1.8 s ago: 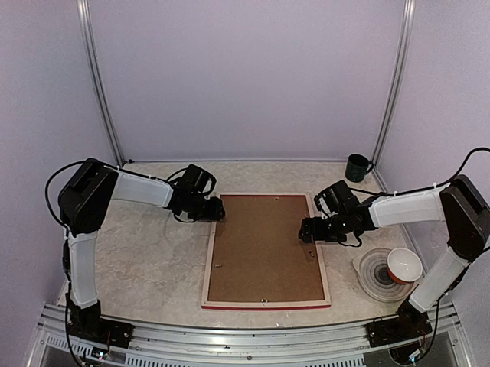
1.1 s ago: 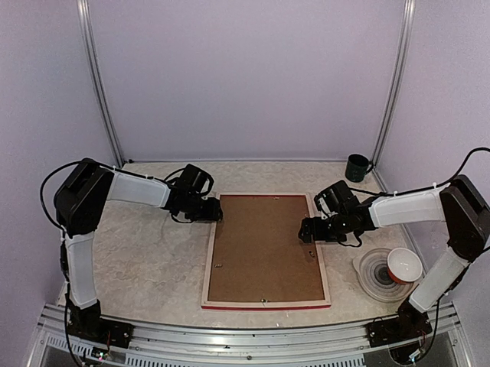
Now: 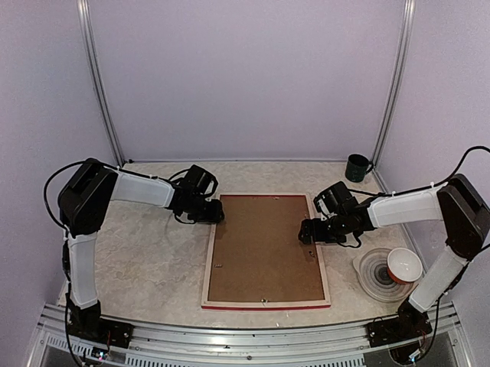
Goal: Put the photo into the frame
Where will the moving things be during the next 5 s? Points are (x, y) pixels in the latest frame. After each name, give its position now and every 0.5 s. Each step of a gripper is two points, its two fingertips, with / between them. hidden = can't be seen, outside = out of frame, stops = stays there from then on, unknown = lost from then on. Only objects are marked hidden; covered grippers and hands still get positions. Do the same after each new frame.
robot's left gripper: (212, 218)/(223, 218) (212, 217)/(224, 217) (209, 217)/(221, 217) (210, 218)/(220, 217) (205, 214)/(218, 213) (207, 217)/(219, 216) (209, 216)/(220, 216) (209, 215)/(221, 216) (208, 207)/(220, 208) (208, 212)/(220, 214) (209, 216)/(221, 217)

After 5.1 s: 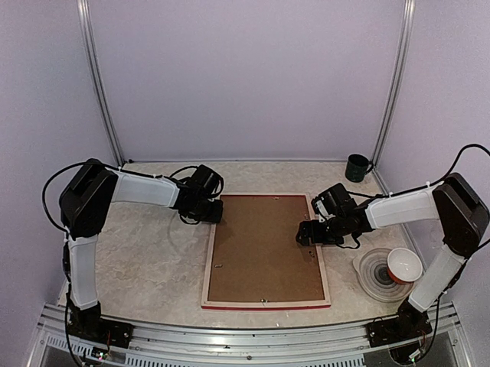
robot's left gripper: (210, 216)/(220, 217) (210, 216)/(220, 216) (213, 216)/(219, 216) (213, 216)/(219, 216) (213, 216)/(221, 216) (213, 216)/(219, 217) (212, 216)/(221, 216) (208, 207)/(222, 207) (204, 224)/(232, 228) (188, 253)/(215, 261) (194, 260)/(215, 268)
robot's right gripper: (297, 238)/(322, 239) (297, 239)/(322, 239) (297, 239)/(322, 239) (297, 239)/(322, 239) (297, 239)/(322, 239) (297, 239)/(322, 239) (297, 239)/(322, 239) (300, 238)/(326, 238) (307, 233)/(333, 232) stops

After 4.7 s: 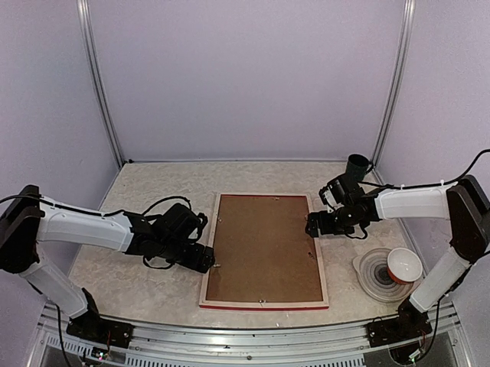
robot's left gripper: (189, 254)/(214, 262) (196, 259)/(217, 267) (198, 259)/(218, 266) (202, 259)/(218, 265) (206, 260)/(217, 263) (208, 259)/(216, 261) (206, 257)/(214, 259) (196, 235)/(216, 238) (198, 253)/(212, 256) (199, 255)/(212, 258) (204, 256)/(211, 258)

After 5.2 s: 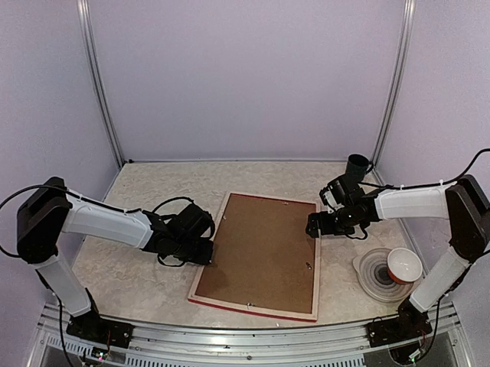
wooden picture frame with brown backing: (262, 253) (262, 255) (262, 255) (263, 255) (263, 255) (263, 255) (264, 255) (264, 255) (266, 253) (272, 248) (276, 246)
robot's left gripper: (205, 255)/(209, 256) (196, 252)/(211, 255) (200, 257)/(213, 260) (206, 255)/(212, 256) (197, 250)/(212, 253) (203, 252)/(216, 255) (205, 252)/(220, 255) (197, 260)/(212, 261) (201, 266)/(218, 267) (217, 272)/(233, 272) (210, 250)/(227, 249)
robot's right gripper: (307, 230)/(333, 229) (307, 230)/(333, 229) (307, 231)/(333, 229) (307, 232)/(333, 230) (308, 231)/(333, 230) (307, 231)/(332, 230) (302, 225)/(326, 224) (298, 233)/(324, 232) (301, 250)/(326, 251) (300, 228)/(325, 230) (287, 212)/(313, 207)

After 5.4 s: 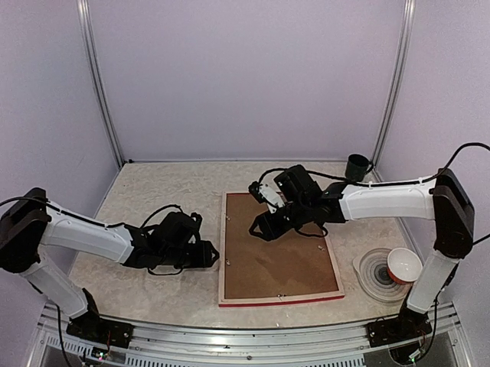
robot's left gripper: (204, 257)/(218, 255) (203, 263)/(216, 262) (205, 263)/(218, 262) (208, 264)/(221, 263) (209, 265)/(221, 263) (209, 265)/(221, 263) (212, 266)/(223, 265) (215, 266)/(223, 265) (217, 267)/(222, 266) (216, 265)/(221, 265) (210, 261)/(221, 260)
robot's right gripper: (250, 232)/(259, 227) (230, 254)/(230, 254) (227, 261)/(227, 261) (227, 264)/(227, 264) (224, 261)/(224, 261) (225, 260)/(225, 260) (227, 258)/(227, 258) (225, 260)/(225, 260) (224, 261)/(224, 261) (223, 260)/(223, 260) (233, 230)/(240, 228)

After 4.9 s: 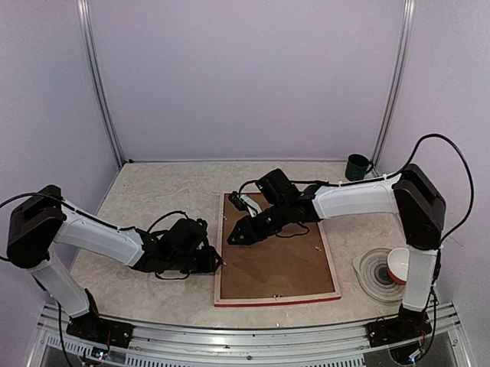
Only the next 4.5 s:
robot's left gripper: (211, 262)/(221, 261) (222, 254)/(235, 253) (218, 257)/(231, 256) (204, 256)/(219, 256) (208, 258)/(219, 259) (211, 257)/(217, 258) (214, 256)/(219, 257) (215, 253)/(220, 254) (202, 240)/(215, 242) (208, 254)/(224, 257)
robot's right gripper: (230, 241)/(236, 239) (280, 234)/(292, 232) (289, 239)/(303, 236) (291, 238)/(308, 235) (292, 237)/(311, 234) (293, 237)/(312, 233) (292, 237)/(312, 233) (296, 240)/(318, 238) (297, 235)/(319, 234) (297, 235)/(320, 234)

